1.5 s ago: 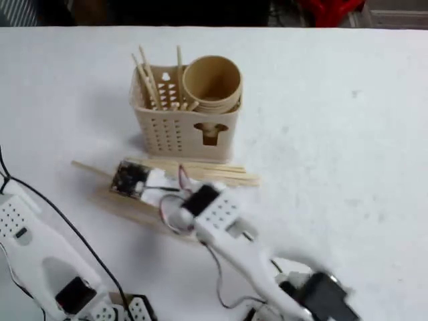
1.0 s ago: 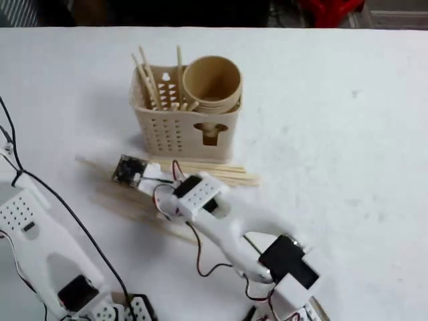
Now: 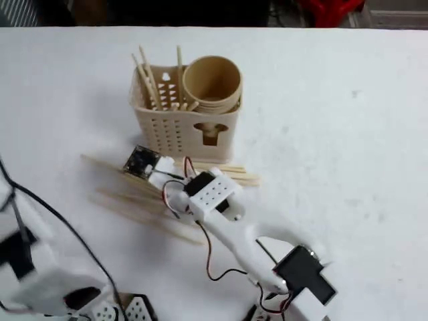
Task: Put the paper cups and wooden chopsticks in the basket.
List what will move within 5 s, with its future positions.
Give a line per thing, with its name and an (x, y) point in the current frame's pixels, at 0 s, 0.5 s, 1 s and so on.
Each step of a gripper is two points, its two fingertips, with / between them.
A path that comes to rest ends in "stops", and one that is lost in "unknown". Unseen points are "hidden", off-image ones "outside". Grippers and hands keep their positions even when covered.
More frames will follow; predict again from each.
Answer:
wooden chopstick: (171, 196) (171, 196) (171, 196) (171, 196) (171, 195) (171, 194) (171, 193) (157, 138) (143, 82) (134, 39) (150, 62)
wooden chopstick: (136, 179) (136, 179) (136, 178) (136, 177) (137, 175) (138, 174) (138, 174) (140, 173) stops
left gripper: (5, 217)/(16, 211) (27, 216)/(37, 211) (48, 214)/(58, 211) (66, 213)/(75, 211) (66, 213)/(75, 211) (66, 213)/(75, 211) (66, 213)/(75, 211) (67, 212)/(77, 210) (69, 212)/(79, 210) stops
right gripper: (173, 200)/(176, 193) (173, 201)/(178, 192) (174, 202)/(180, 190) (175, 203)/(182, 189) (178, 201)/(184, 191) (180, 201)/(184, 195) (179, 199)/(182, 193) (162, 146)/(167, 140) (146, 93)/(152, 88) (136, 55)/(143, 50) (150, 71)/(158, 65)

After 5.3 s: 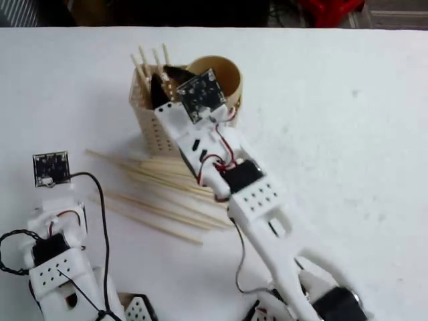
wooden chopstick: (155, 209) (155, 209) (155, 209) (159, 209) (179, 199) (189, 187) (189, 187) (189, 187) (189, 184) stops
wooden chopstick: (142, 172) (142, 172) (142, 172) (142, 172) (142, 170) (142, 170) (140, 173) (140, 173) (148, 165) stops
wooden chopstick: (146, 221) (146, 221) (146, 221) (146, 221) (146, 221) (145, 221) (148, 219) (156, 215) (174, 195) (179, 189) (179, 190)
right gripper: (154, 74)/(164, 66) (178, 175)/(187, 165) (178, 201)/(186, 188) (179, 220)/(186, 205) (188, 208)/(193, 198) (195, 201)/(201, 192) (189, 210)/(197, 197) (179, 218)/(188, 204) (192, 205)/(198, 195) (198, 193)/(206, 182) (193, 188)/(201, 177)

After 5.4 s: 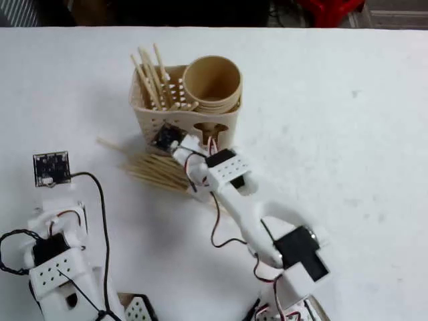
wooden chopstick: (189, 181) (189, 182) (189, 183) (189, 184) (189, 184) (190, 183) (187, 143) (153, 42) (130, 36) (151, 79) (153, 92)
wooden chopstick: (150, 164) (147, 167) (144, 170) (141, 172) (143, 171) stops
wooden chopstick: (179, 191) (179, 192) (179, 193) (179, 194) (180, 195) (181, 195) (182, 199) stops
right gripper: (187, 185)/(192, 176) (190, 192)/(197, 181) (194, 199)/(201, 187) (197, 204)/(204, 191) (194, 197)/(199, 187) (191, 189)/(195, 183) (177, 138)/(184, 132) (146, 44)/(155, 39) (116, 24)/(124, 19) (128, 47)/(137, 42) (151, 115)/(160, 106)

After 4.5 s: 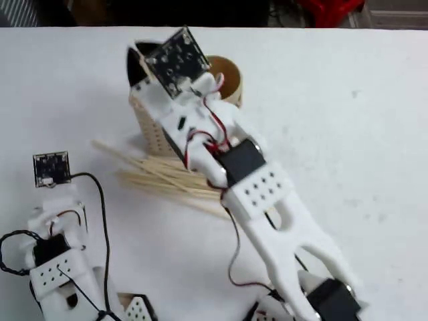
wooden chopstick: (151, 79) (153, 92) (155, 104) (155, 107) (155, 107) (155, 107) (155, 107) (155, 107) (155, 107) hidden hidden
wooden chopstick: (199, 177) (199, 177) (199, 177) (199, 177) (206, 182) (214, 187) (222, 188) (244, 187) (236, 153) (152, 68) (129, 37)
wooden chopstick: (144, 168) (144, 168) (144, 168) (150, 170) (173, 178) (189, 186) (192, 192) (193, 196) stops
right gripper: (128, 47)/(137, 42) (151, 115)/(160, 106) (173, 183)/(182, 169) (184, 194)/(190, 183) (209, 196)/(214, 186) (229, 198)/(233, 189) (237, 197)/(241, 190) (246, 190)/(251, 185) (233, 158)/(239, 152) (151, 81)/(160, 76) (124, 44)/(134, 37)

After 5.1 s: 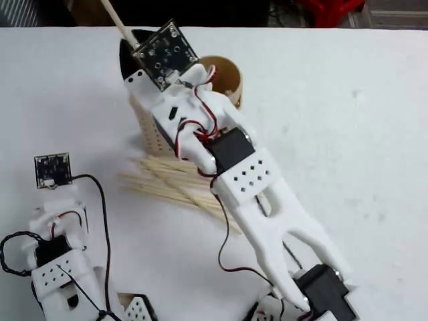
wooden chopstick: (127, 34) (163, 106) (163, 106) (163, 106) (163, 106) (163, 102) (163, 103) stops
wooden chopstick: (194, 199) (194, 199) (194, 199) (194, 199) (187, 199) (191, 186) stops
wooden chopstick: (179, 202) (179, 202) (179, 202) (179, 202) (185, 194) (186, 194) (187, 197) (188, 200) (189, 202) (189, 204) (190, 207)
right gripper: (122, 39)/(131, 31) (156, 92)/(168, 82) (171, 190)/(180, 175) (175, 201)/(183, 185) (181, 193)/(185, 185) (199, 185)/(203, 178) (196, 186)/(202, 177) (194, 187)/(200, 175) (192, 188)/(198, 176) (190, 191)/(195, 182) (191, 194)/(196, 186)

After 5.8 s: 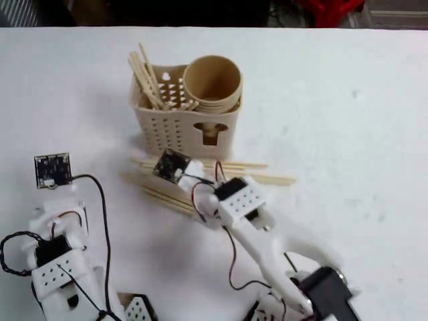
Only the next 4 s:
wooden chopstick: (189, 187) (188, 188) (187, 188) (187, 189) (186, 188) (185, 183) (186, 181) (187, 179) (189, 178)
wooden chopstick: (193, 211) (193, 211) (194, 211) (194, 211) (198, 213) (198, 212) (195, 203) (192, 196) (193, 193)
right gripper: (193, 199)/(197, 192) (193, 199)/(198, 190) (193, 199)/(200, 187) (192, 196)/(197, 187) (195, 194)/(202, 182) (187, 211)/(194, 196) (186, 204)/(192, 192) (190, 192)/(195, 184) (195, 185)/(200, 178)

